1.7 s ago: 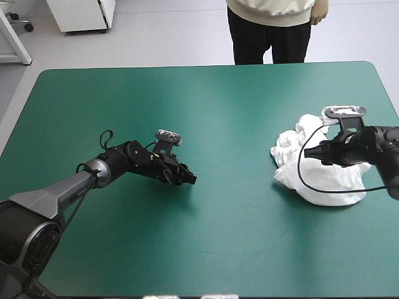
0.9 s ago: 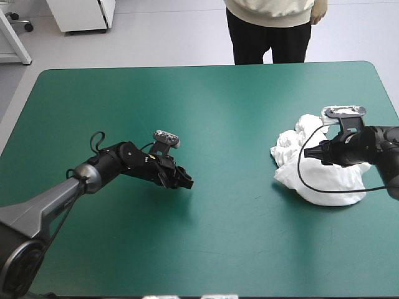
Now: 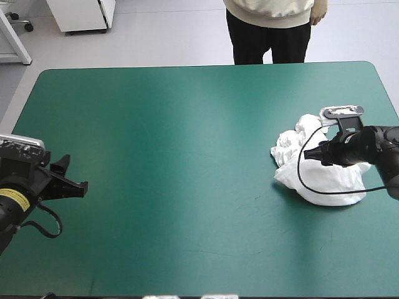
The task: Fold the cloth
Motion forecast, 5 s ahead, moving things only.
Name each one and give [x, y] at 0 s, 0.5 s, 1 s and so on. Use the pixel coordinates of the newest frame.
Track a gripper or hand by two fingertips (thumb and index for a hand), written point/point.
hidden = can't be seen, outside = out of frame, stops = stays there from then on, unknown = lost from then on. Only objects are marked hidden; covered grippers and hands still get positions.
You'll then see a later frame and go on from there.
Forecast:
white T-shirt: [319, 162] [319, 160] [312, 159] [285, 164] [223, 190] [209, 196] stops
left gripper: [60, 174]/[69, 154] [49, 175]/[56, 154] [41, 173]/[50, 154] [40, 165]/[55, 152] [37, 153]/[57, 152] [40, 151]/[60, 152] [54, 153]/[73, 155] [115, 174]/[126, 166] [156, 192]/[161, 174] [170, 195]/[174, 179] [174, 195]/[178, 181]
right gripper: [321, 162]/[320, 145] [314, 165]/[312, 152] [301, 166]/[298, 158] [271, 169]/[269, 165] [211, 197]/[209, 193] [217, 183]/[212, 175] [255, 161]/[247, 147] [309, 161]/[298, 149] [321, 169]/[309, 160] [320, 177]/[308, 169] [320, 178]/[308, 169]

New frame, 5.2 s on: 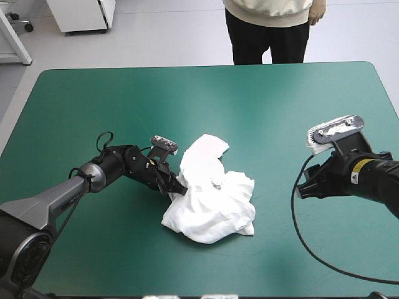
white T-shirt: [209, 196] [209, 196] [209, 196] [207, 190] [205, 184] [211, 166] [197, 112] [190, 118] [197, 167] stops
left gripper: [176, 191]/[178, 185] [177, 189]/[178, 186] [177, 189]/[178, 186] [171, 183]/[173, 180] [166, 177]/[167, 174] [151, 148]/[152, 145] [86, 59]/[88, 55] [40, 25]/[40, 18] [142, 99]/[144, 96] [170, 104]/[172, 100] [165, 98]/[169, 91]
right gripper: [317, 179]/[305, 170] [287, 225]/[277, 206] [265, 231]/[256, 212] [259, 219]/[253, 206] [254, 207]/[250, 201] [255, 161]/[252, 157] [293, 84]/[290, 80] [344, 42]/[340, 38] [274, 100]/[272, 97] [279, 93]/[278, 88] [285, 91]/[281, 78]

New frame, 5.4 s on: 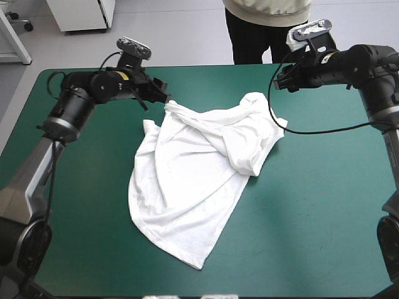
white T-shirt: [198, 169] [198, 169] [198, 169] [198, 169] [198, 169] [198, 169] [203, 163] [203, 164] [203, 164] [203, 164] [204, 142]
left gripper: [161, 94]/[167, 83] [133, 123]/[139, 112] [99, 159]/[105, 146] [85, 168]/[87, 152] [91, 168]/[93, 150] [96, 166]/[97, 147] [110, 145]/[111, 126] [137, 134]/[137, 118] [150, 132]/[151, 118] [149, 131]/[150, 127] [138, 107]/[140, 104]
right gripper: [290, 89]/[282, 70] [228, 139]/[220, 126] [217, 224]/[200, 212] [209, 261]/[189, 250] [205, 267]/[186, 257] [197, 258]/[191, 255] [211, 248]/[208, 246] [208, 248]/[204, 246] [207, 248]/[203, 246] [207, 248]/[203, 246] [226, 177]/[223, 175]
human hand: outside outside outside outside outside outside [293, 20]/[293, 28] [305, 28]/[306, 33] stops

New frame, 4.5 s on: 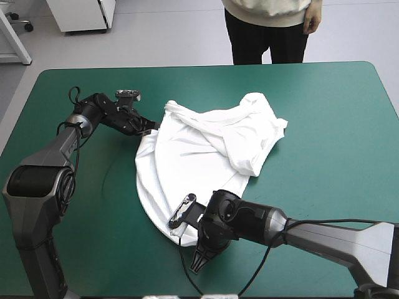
white T-shirt: [203, 164] [204, 140] [209, 118] [205, 110] [208, 116] [207, 123] [196, 102] [200, 70] [202, 112] [200, 163] [203, 185]
left gripper: [149, 131]/[150, 128] [137, 105]/[139, 102] [100, 65]/[103, 61] [32, 24]/[33, 19] [21, 5]/[23, 2] [61, 0]/[65, 0] [87, 0]/[90, 0] outside [102, 90]/[104, 87] [102, 208]/[104, 204] [105, 245]/[108, 239]
right gripper: [207, 248]/[203, 246] [228, 171]/[224, 168] [277, 85]/[274, 82] outside outside outside [289, 4]/[286, 1] outside [286, 94]/[285, 90] [298, 216]/[297, 212] [303, 250]/[302, 243]

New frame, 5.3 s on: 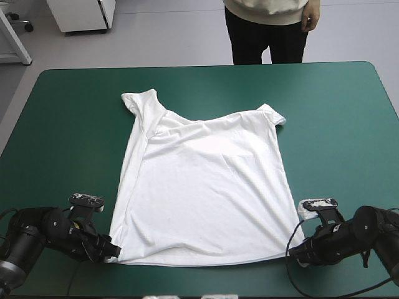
left gripper: [107, 248]/[111, 237] [91, 238]/[99, 234] [76, 228]/[89, 229] [71, 222]/[87, 221] [69, 220]/[86, 218] [69, 220]/[87, 218] [74, 227]/[90, 223] [86, 246]/[98, 234] [98, 264]/[107, 245] [100, 261]/[108, 245] [103, 236]/[105, 232]
right gripper: [304, 254]/[302, 241] [320, 239]/[314, 230] [331, 229]/[322, 221] [323, 236]/[313, 226] [319, 255]/[311, 236] [314, 266]/[306, 245] [303, 268]/[297, 250] [298, 266]/[294, 254] [293, 263]/[290, 258] [293, 263]/[290, 257] [291, 235]/[289, 231]

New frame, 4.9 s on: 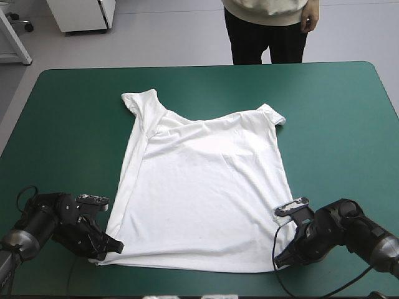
white T-shirt: [203, 189] [198, 154] [199, 90] [192, 69] [177, 117] [184, 107] [196, 86] [205, 78] [205, 107] [203, 149] [201, 169]
left gripper: [102, 256]/[105, 252] [103, 181]/[105, 178] [52, 37]/[55, 33] outside outside outside outside [110, 66]/[112, 63] [113, 135]/[115, 132] [106, 210]/[108, 207] [102, 242]/[104, 239]
right gripper: [291, 259]/[289, 255] [292, 170]/[290, 165] [326, 26]/[322, 25] outside outside outside outside [291, 39]/[289, 35] [289, 118]/[287, 114] [298, 205]/[296, 201] [303, 242]/[302, 238]

